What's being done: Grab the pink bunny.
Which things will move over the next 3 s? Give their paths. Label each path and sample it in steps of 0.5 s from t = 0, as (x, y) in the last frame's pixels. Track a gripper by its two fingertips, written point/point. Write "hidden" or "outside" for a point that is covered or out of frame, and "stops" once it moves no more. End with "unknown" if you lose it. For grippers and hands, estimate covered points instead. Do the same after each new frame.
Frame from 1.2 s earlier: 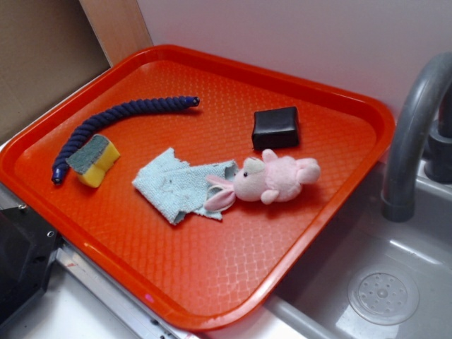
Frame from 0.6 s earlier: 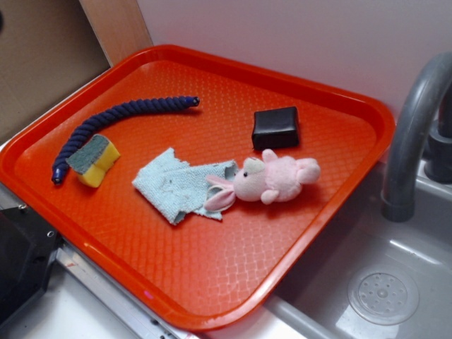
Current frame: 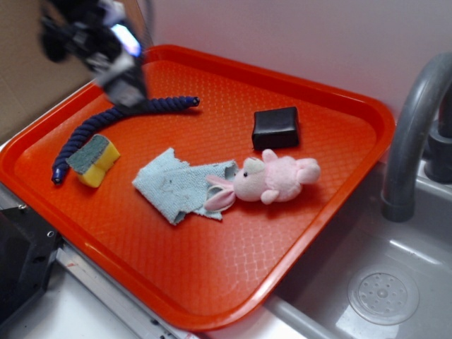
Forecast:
pink plush bunny: (266, 181) (265, 181) (265, 181) (265, 181) (264, 182) (185, 97) (138, 47)
robot's right gripper: (146, 60)/(151, 98) (255, 119)/(259, 165) (276, 154)/(279, 201) (265, 172)/(266, 218) (267, 175)/(268, 214) (199, 106)/(213, 141) (70, 17)/(108, 30)

